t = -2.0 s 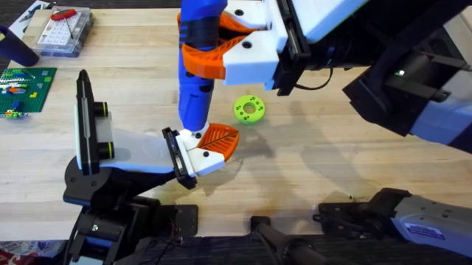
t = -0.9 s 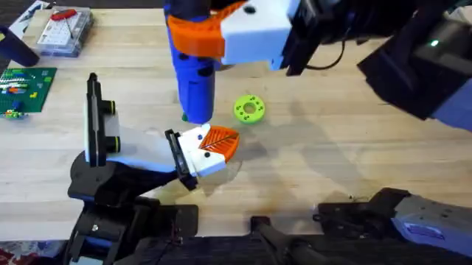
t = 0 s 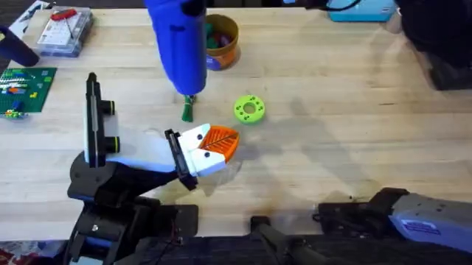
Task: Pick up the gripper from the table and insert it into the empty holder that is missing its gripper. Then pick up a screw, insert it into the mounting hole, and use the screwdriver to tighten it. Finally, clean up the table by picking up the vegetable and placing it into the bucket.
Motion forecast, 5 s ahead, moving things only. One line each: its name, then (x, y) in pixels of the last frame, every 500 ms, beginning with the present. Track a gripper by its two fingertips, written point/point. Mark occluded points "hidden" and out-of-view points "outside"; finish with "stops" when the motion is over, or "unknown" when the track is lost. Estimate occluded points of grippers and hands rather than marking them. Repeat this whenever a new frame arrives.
blue electric screwdriver: (177, 6) (177, 7) (170, 16) (167, 35) (171, 51) (174, 65) (172, 68) (173, 70) (174, 71) stops
right gripper: outside outside (127, 0)/(118, 0) (141, 40)/(113, 2) (156, 69)/(124, 24) (162, 81)/(138, 42) (158, 84)/(136, 47) (158, 86)/(137, 49) (159, 87)/(138, 51) (161, 90)/(140, 55) (161, 92)/(141, 56)

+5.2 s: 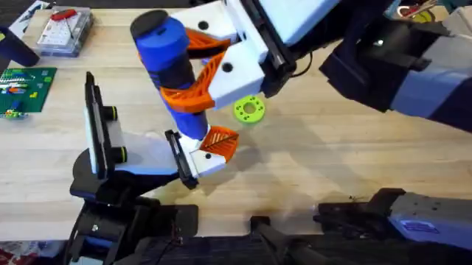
blue electric screwdriver: (176, 73) (174, 71) (176, 73) (176, 73) (177, 76) (177, 76) (177, 77) (177, 77) (177, 60) (200, 45) (271, 44)
left gripper: (237, 132)/(239, 135) (237, 132)/(239, 135) (237, 132)/(239, 135) (237, 132)/(239, 135) (237, 132)/(239, 135) (237, 132)/(239, 135) (237, 132)/(239, 135) (238, 133)/(239, 135) (238, 133)/(240, 135) (238, 132)/(239, 135) (232, 122)/(234, 125)
right gripper: (161, 91)/(140, 55) (159, 88)/(137, 51) (162, 91)/(141, 55) (162, 91)/(141, 55) (162, 93)/(142, 59) (163, 93)/(142, 59) (163, 93)/(142, 59) (163, 94)/(143, 60) (161, 72)/(141, 35) (180, 40)/(172, 14) (249, 36)/(260, 9)

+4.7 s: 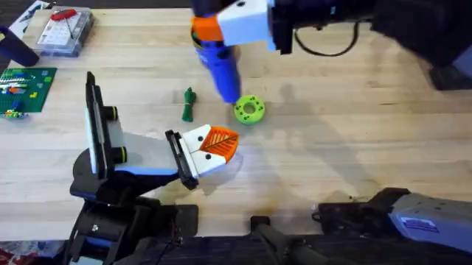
blue electric screwdriver: (216, 43) (308, 44) (345, 57) (362, 69) (341, 83) (323, 93) stops
left gripper: (237, 132)/(239, 135) (229, 116)/(230, 118) (202, 99)/(205, 102) (178, 86)/(187, 89) (170, 85)/(191, 91) (175, 92)/(204, 98) (180, 102)/(209, 108) (183, 105)/(208, 111) (183, 91)/(203, 96) (182, 58)/(197, 62) (181, 30)/(193, 33)
right gripper: (193, 28)/(193, 12) (286, 42)/(304, 7) (318, 54)/(337, 33) (333, 67)/(352, 53) (319, 81)/(335, 67) (311, 90)/(327, 76) (306, 88)/(331, 73) (303, 87)/(332, 72) (302, 86)/(333, 72) (301, 84)/(335, 72) (299, 82)/(336, 72)

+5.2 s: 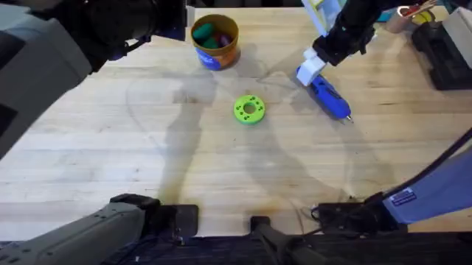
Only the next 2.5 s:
green toy vegetable bundle: hidden hidden hidden (163, 31) hidden (142, 87)
left gripper: (183, 26)/(195, 29) (183, 26)/(195, 29) (174, 26)/(188, 29) (159, 26)/(178, 30) (147, 38)/(169, 41) (136, 54)/(166, 56)
right gripper: (299, 82)/(336, 72) (299, 82)/(336, 72) (305, 83)/(342, 71) (314, 84)/(351, 68) (326, 80)/(370, 64) (336, 82)/(382, 70)

